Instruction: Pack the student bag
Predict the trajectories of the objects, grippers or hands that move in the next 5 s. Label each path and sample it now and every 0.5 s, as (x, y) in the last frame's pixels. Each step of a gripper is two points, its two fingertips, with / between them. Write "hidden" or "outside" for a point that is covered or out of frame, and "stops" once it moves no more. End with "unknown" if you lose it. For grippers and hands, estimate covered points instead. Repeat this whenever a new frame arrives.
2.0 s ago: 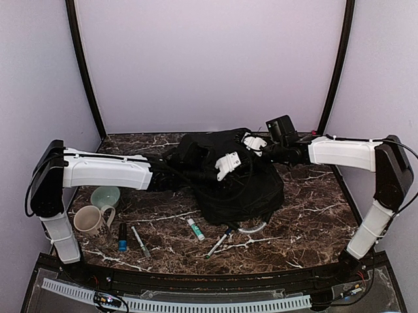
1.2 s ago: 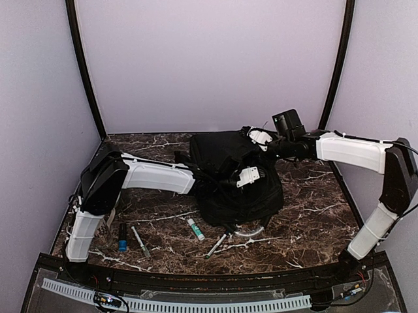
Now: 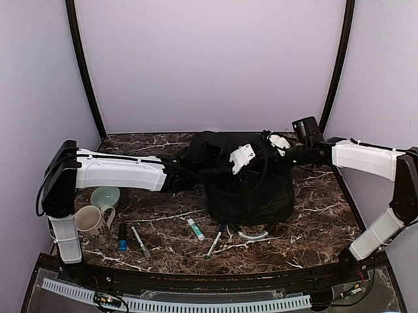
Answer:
black highlighter with pink cap: hidden (250, 171) (252, 175) (255, 180) (255, 180) (255, 180) hidden (254, 183) hidden hidden hidden
white marker with dark blue cap: (216, 241) (216, 241) (216, 242) (217, 243) (216, 244) (224, 237) (247, 208) (259, 187) (264, 189) hidden hidden
robot's left gripper: (252, 166)/(256, 175) (208, 211)/(217, 217) (215, 230)/(223, 235) (215, 236)/(223, 241) (215, 245)/(217, 246) (206, 249)/(208, 251) (251, 209)/(253, 211) (253, 186)/(255, 188) (260, 192)/(261, 193) (251, 174)/(252, 177) (248, 159)/(249, 164)

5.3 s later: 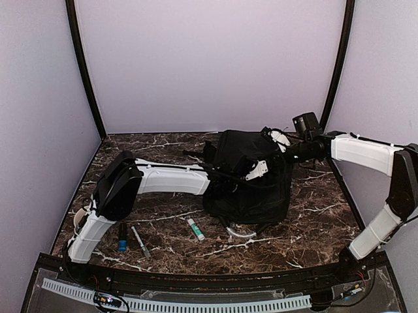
black backpack: (249, 177) (248, 178) (248, 178) (248, 178) (254, 168) (257, 158) (251, 172) (250, 176) stops
black highlighter with pink cap: hidden hidden (238, 170) (238, 170) (245, 155) (261, 139) hidden hidden hidden hidden hidden
white marker with dark blue cap: hidden hidden (251, 172) (250, 172) (257, 158) (265, 145) (258, 160) (257, 168) stops
robot's left gripper: (242, 163)/(244, 170) (242, 159)/(246, 170) (211, 175)/(222, 186) (207, 196)/(220, 197) (233, 166)/(233, 166) (232, 146)/(232, 146) (211, 181)/(219, 183) (177, 207)/(190, 206) (186, 224)/(199, 223) (189, 227)/(200, 227) (186, 225)/(194, 227)
robot's right gripper: (265, 162)/(266, 162) (264, 163)/(264, 163) (263, 164)/(264, 164) (263, 165)/(264, 164) (270, 147)/(271, 147) (276, 133)/(276, 132) (270, 155)/(271, 154) (268, 162)/(268, 162) stops

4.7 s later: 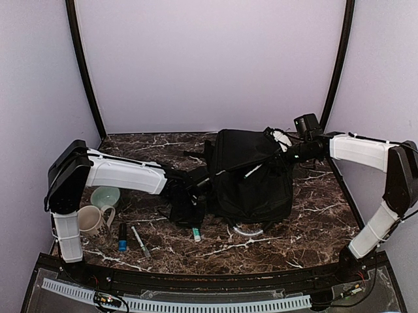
white marker with dark blue cap: (257, 168) (257, 168) (257, 168) (257, 168) (257, 168) hidden hidden hidden hidden hidden (245, 171)
green and white glue stick: (195, 230) (187, 231) (185, 231) (196, 215) (225, 177) (256, 172) hidden hidden hidden hidden (247, 177)
robot's left gripper: (190, 227)/(199, 227) (182, 227)/(191, 230) (183, 230)/(190, 232) (184, 226)/(188, 228) (231, 166)/(234, 169) (257, 176)/(259, 181) (260, 172)/(261, 177) (256, 179)/(256, 183) (255, 158)/(256, 166) (248, 164)/(249, 175) (256, 176)/(259, 189)

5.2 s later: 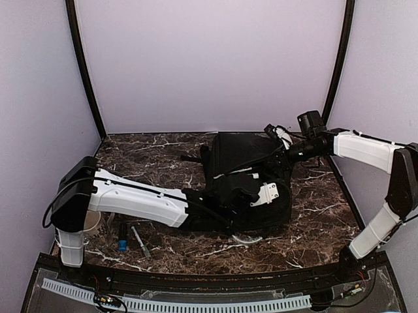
white pen with clear cap: (140, 242) (140, 242) (140, 242) (140, 242) (140, 242) (140, 242) (154, 238) (169, 235) (183, 236) (197, 221) (217, 203)
robot's left gripper: (250, 175)/(255, 188) (192, 191)/(205, 200) (160, 220)/(173, 223) (147, 237)/(160, 236) (135, 233)/(148, 230) (137, 239)/(148, 235) (140, 241)/(147, 239) (173, 235)/(176, 235) (181, 238)/(184, 239) (186, 232)/(188, 233) (219, 200)/(221, 201)

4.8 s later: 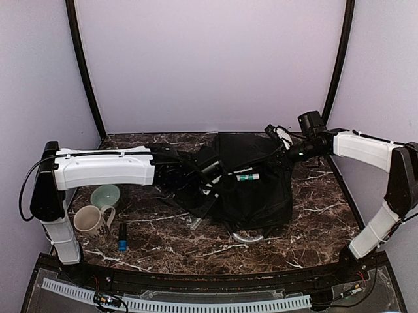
white pen with clear cap: (205, 212) (236, 189) (255, 174) hidden hidden hidden hidden hidden hidden hidden (251, 180)
robot's left gripper: (204, 211)/(207, 212) (245, 181)/(246, 183) (251, 182)/(252, 185) (257, 191)/(257, 194) (254, 175)/(254, 177) (249, 168)/(251, 178) (247, 166)/(249, 176) (248, 168)/(250, 179) (249, 167)/(252, 179) (248, 177)/(250, 190) (216, 192)/(224, 204)

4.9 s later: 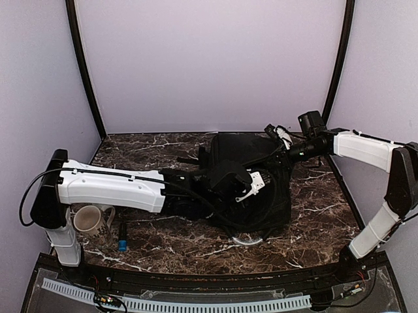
black highlighter with blue cap: (122, 237) (122, 237) (122, 237) (122, 237) (122, 237) (124, 239) (140, 240) (160, 236) (178, 230) (197, 224) (221, 206)
robot's left gripper: (236, 182)/(242, 195) (161, 211)/(176, 227) (124, 217)/(144, 225) (121, 228)/(142, 231) (121, 232)/(142, 232) (117, 235)/(138, 232) (133, 233)/(146, 232) (150, 238)/(164, 239) (154, 242)/(162, 243) (185, 228)/(192, 231) (245, 184)/(251, 190)

